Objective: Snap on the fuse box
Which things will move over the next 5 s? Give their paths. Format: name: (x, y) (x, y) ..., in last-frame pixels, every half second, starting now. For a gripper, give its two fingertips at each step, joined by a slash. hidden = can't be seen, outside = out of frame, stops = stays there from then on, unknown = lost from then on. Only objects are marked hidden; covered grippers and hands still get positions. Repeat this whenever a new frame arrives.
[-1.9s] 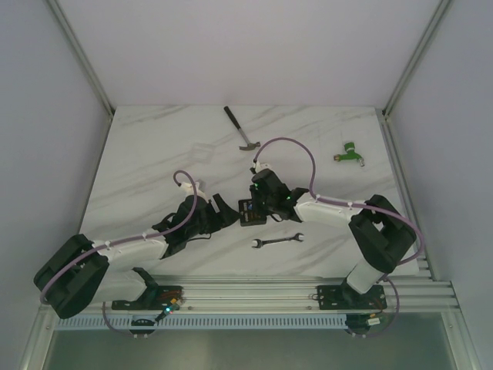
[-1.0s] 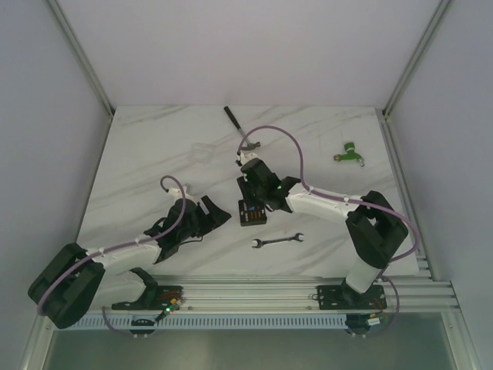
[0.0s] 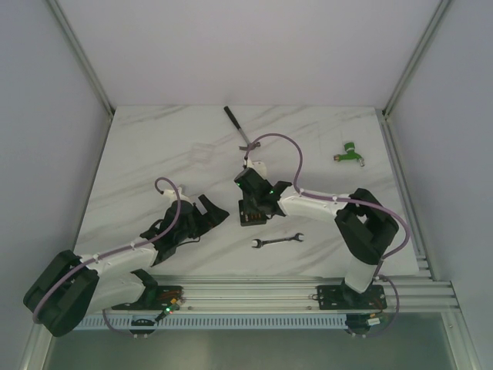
black fuse box: (252, 212) (251, 211) (251, 210) (253, 210) (254, 209) (254, 209) (254, 209) (254, 209) (255, 209) (259, 209) (263, 206)
left gripper: (230, 214)/(228, 216) (230, 214)/(228, 216) (229, 213)/(228, 216) (229, 212)/(227, 215) (228, 211)/(227, 215) (228, 208)/(227, 211) (229, 206)/(228, 209) (236, 206)/(235, 210) (238, 207)/(236, 210) (230, 207)/(229, 210) (216, 206)/(215, 210)
right gripper: (248, 211)/(253, 212) (247, 210)/(252, 211) (248, 210)/(252, 210) (249, 210)/(254, 210) (250, 209)/(254, 210) (250, 207)/(254, 208) (251, 205)/(256, 206) (259, 202)/(264, 204) (263, 203)/(268, 205) (257, 208)/(262, 210) (246, 216)/(251, 218)

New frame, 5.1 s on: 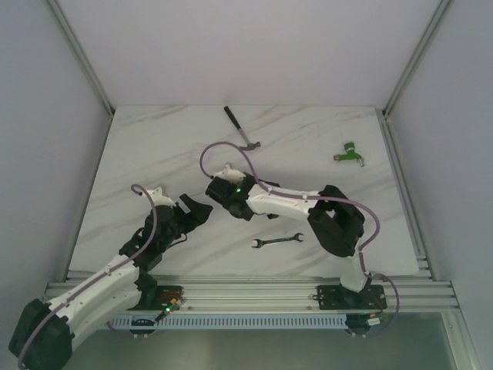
black fuse box: (263, 206) hidden hidden hidden hidden (287, 195) (287, 196) (282, 200) (275, 208) stops
left gripper: (213, 206)/(212, 210) (206, 208)/(205, 211) (202, 208)/(201, 212) (203, 206)/(202, 210) (203, 207)/(202, 210) (203, 207)/(202, 210) (206, 209)/(205, 212) (216, 212)/(215, 215) (223, 210)/(222, 213) (220, 208)/(219, 211) (213, 207)/(213, 210)
right gripper: (243, 218)/(249, 220) (234, 226)/(240, 227) (233, 230)/(239, 233) (243, 223)/(249, 226) (238, 228)/(244, 230) (252, 211)/(258, 213) (282, 188)/(289, 190) (287, 187)/(293, 189) (273, 208)/(279, 210) (265, 228)/(272, 229) (267, 233)/(272, 234)

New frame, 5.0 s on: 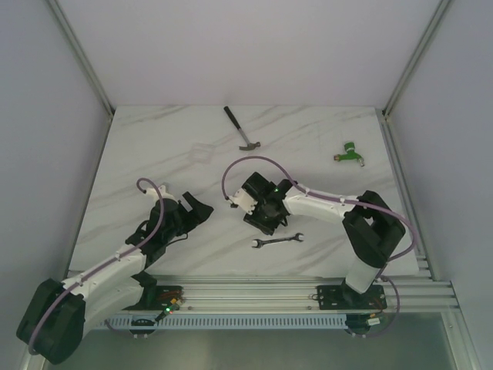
left gripper: (213, 207)/(213, 210) (213, 208)/(212, 211) (213, 208)/(212, 211) (215, 208)/(214, 211) (218, 209)/(216, 212) (219, 208)/(217, 210) (216, 205)/(215, 208) (216, 206)/(215, 209) (217, 207)/(216, 210) (224, 208)/(223, 211) (240, 207)/(239, 210)
right gripper: (267, 234)/(272, 234) (267, 233)/(271, 234) (266, 232)/(271, 234) (263, 230)/(268, 232) (260, 228)/(264, 229) (259, 228)/(263, 226) (251, 222)/(258, 219) (253, 223)/(261, 219) (255, 222)/(261, 219) (251, 212)/(256, 211) (246, 201)/(251, 204)

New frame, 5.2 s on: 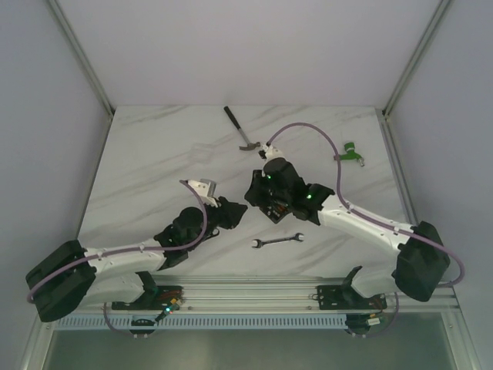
small blue fuse: hidden hidden hidden (245, 194) (247, 195) (254, 204) (256, 210) (257, 210) hidden hidden hidden
left gripper: (247, 206)/(246, 209) (250, 201)/(249, 204) (250, 200)/(249, 202) (247, 197)/(247, 200) (247, 196)/(247, 199) (254, 205)/(254, 208) (255, 210)/(255, 213) (257, 210)/(256, 214) (254, 199)/(253, 203) (261, 199)/(259, 205) (262, 201)/(261, 208)
right gripper: (246, 198)/(250, 203) (246, 197)/(249, 202) (246, 196)/(249, 201) (247, 194)/(249, 198) (256, 190)/(255, 198) (257, 194)/(257, 205) (257, 206)/(257, 211) (258, 208)/(258, 212) (275, 194)/(277, 198) (283, 193)/(285, 197) (284, 193)/(286, 197)

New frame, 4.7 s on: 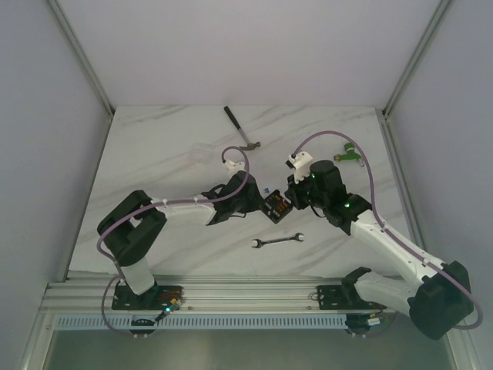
black fuse box: (276, 207) (271, 213) (254, 224) (241, 228) (239, 229) stops
left gripper: (264, 200)/(261, 207) (258, 204)/(257, 211) (241, 214)/(239, 222) (227, 219)/(225, 226) (221, 215)/(219, 220) (215, 216)/(213, 220) stops
right gripper: (285, 193)/(287, 197) (281, 195)/(283, 199) (266, 206)/(269, 210) (248, 215)/(251, 218) (241, 222)/(245, 224) (239, 224)/(242, 226) stops

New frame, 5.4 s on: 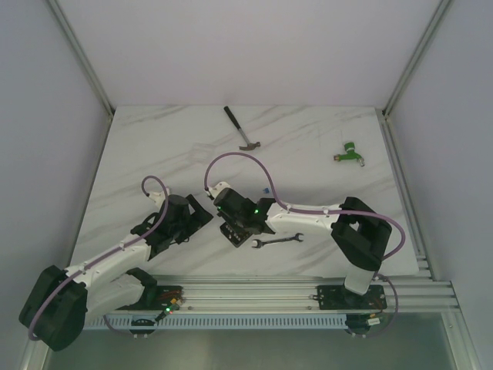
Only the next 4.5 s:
left gripper: (213, 216)/(212, 219) (214, 216)/(213, 219) (217, 223)/(216, 226) (222, 227)/(220, 231) (222, 227)/(220, 230) (222, 225)/(220, 228) (223, 224)/(221, 227) (223, 223)/(221, 226) (223, 219)/(221, 222) (220, 218)/(219, 221)
right gripper: (235, 227)/(239, 228) (235, 226)/(239, 227) (239, 220)/(243, 221) (240, 220)/(243, 220) (240, 220)/(243, 220) (240, 219)/(244, 220) (240, 220)/(244, 220) (240, 220)/(244, 220) (240, 218)/(244, 220) (242, 210)/(247, 212)

